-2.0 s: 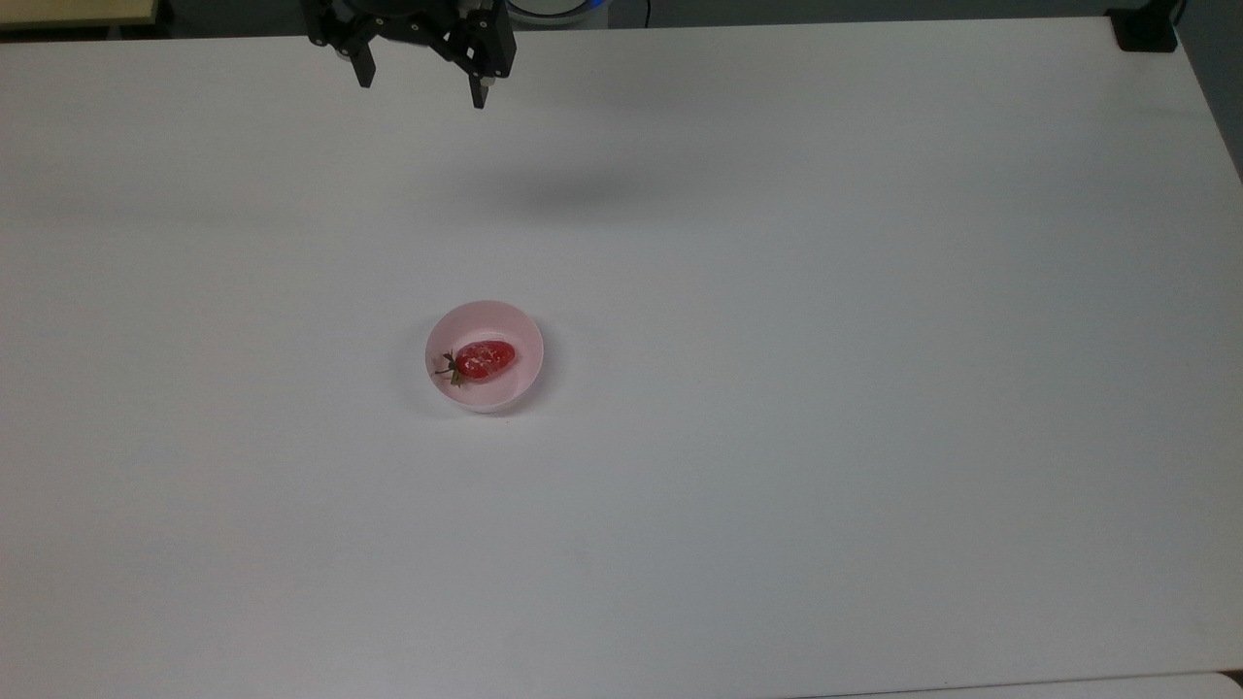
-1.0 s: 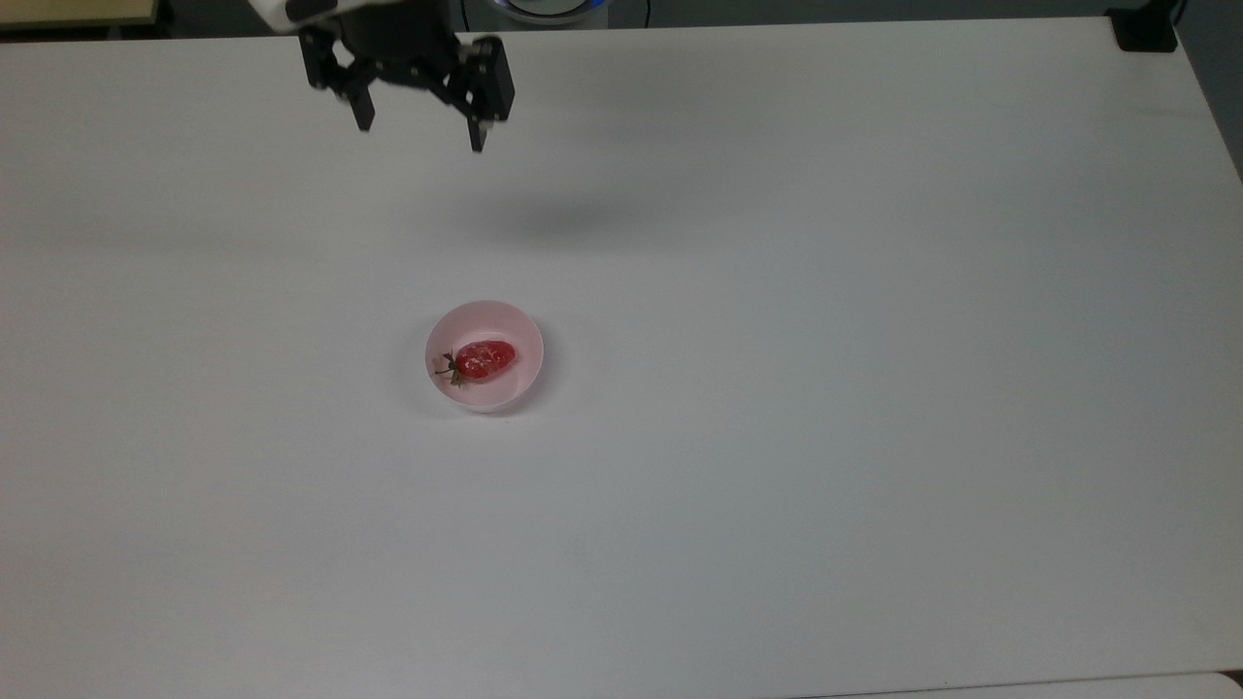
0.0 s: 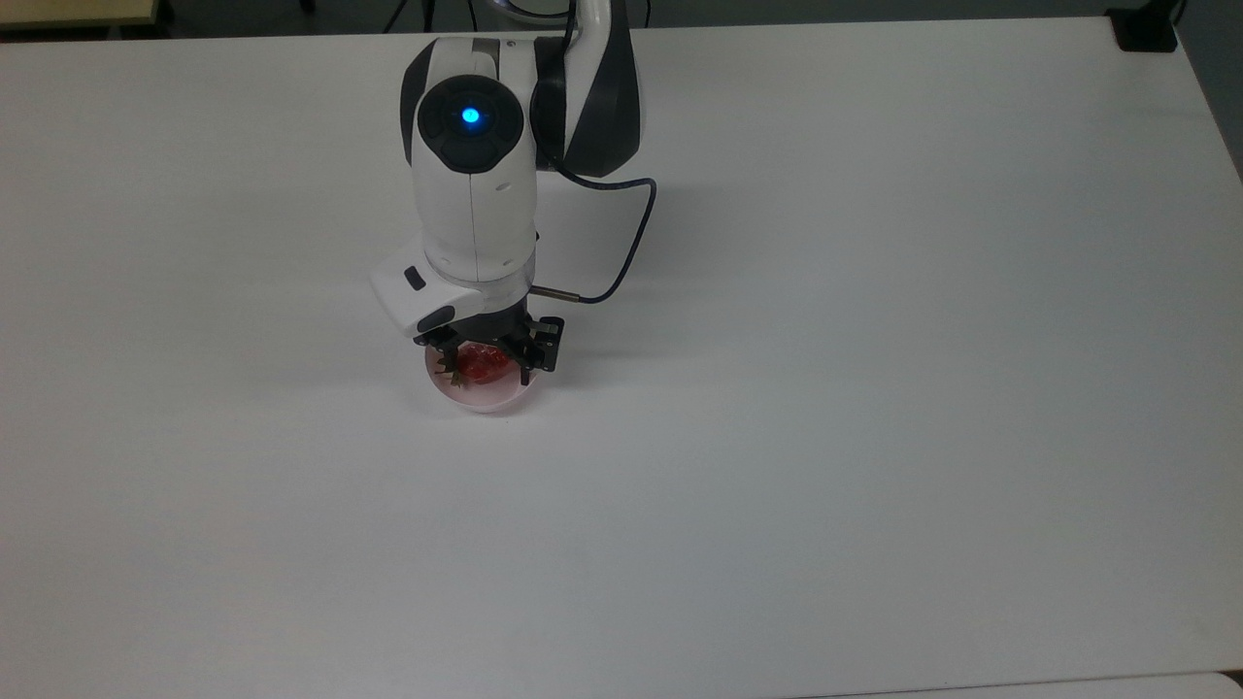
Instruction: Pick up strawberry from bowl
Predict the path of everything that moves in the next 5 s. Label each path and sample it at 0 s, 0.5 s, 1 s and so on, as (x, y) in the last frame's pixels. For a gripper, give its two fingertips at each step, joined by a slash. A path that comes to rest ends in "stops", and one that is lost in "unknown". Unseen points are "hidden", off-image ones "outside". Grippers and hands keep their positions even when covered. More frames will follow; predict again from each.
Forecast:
red strawberry: (478, 363) (478, 363) (481, 361) (478, 359) (473, 356) (473, 352) (478, 349) (487, 345) (496, 344) stops
pink bowl: (484, 355) (484, 355) (484, 355) (484, 355) (484, 355) (484, 354) (487, 351) (500, 353) (503, 353) (503, 353) (509, 345)
gripper: (456, 360)/(524, 375) (455, 363)/(511, 374) (468, 368)/(496, 373) (470, 369)/(488, 373) (469, 367)/(483, 369) (438, 336)/(512, 347) (439, 328)/(521, 339) (436, 334)/(521, 345) (459, 337)/(541, 345) (470, 339)/(540, 345) (487, 351)/(526, 353)

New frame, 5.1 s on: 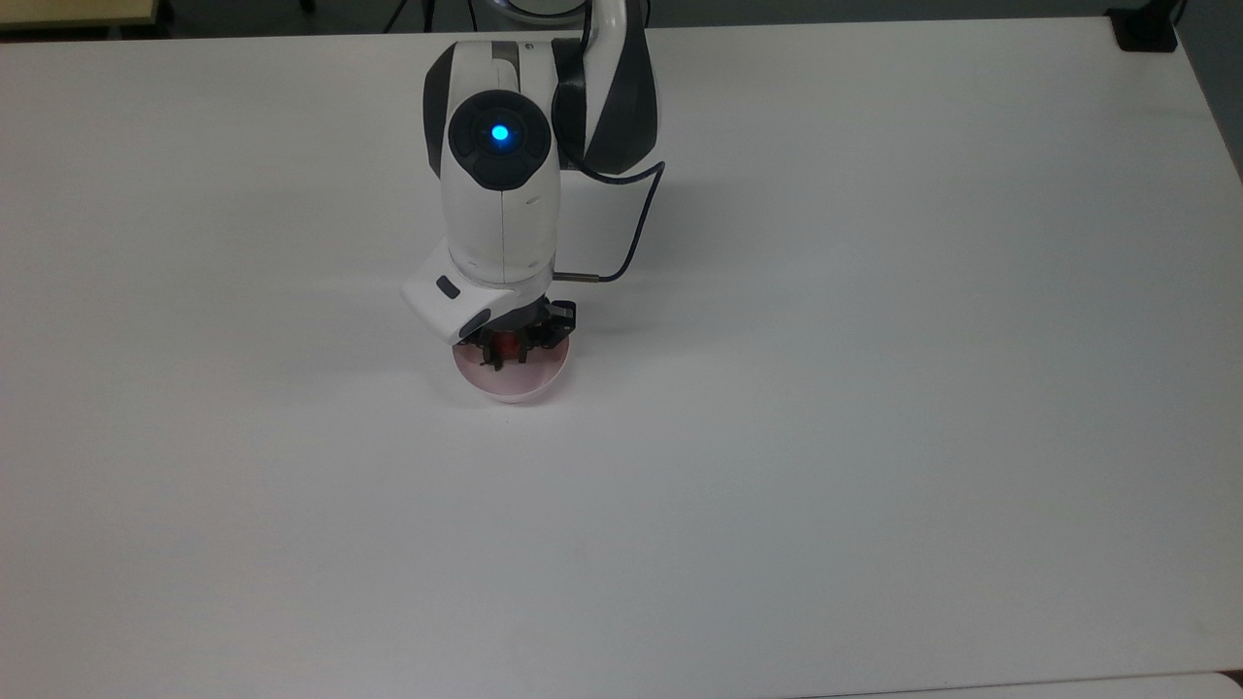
red strawberry: (505, 346) (501, 344) (516, 343) (530, 340) (530, 340) (528, 341) (520, 346) (479, 320) (365, 260) (298, 245) (295, 241)
gripper: (490, 352)/(523, 354) (488, 354)/(518, 355) (473, 323)/(496, 324) (455, 318)/(528, 315) (481, 335)/(549, 323) (487, 338)/(537, 325) (495, 337)/(527, 329) (482, 319)/(518, 312) (321, 235)/(355, 237) (267, 231)/(330, 240) (252, 152)/(345, 171)

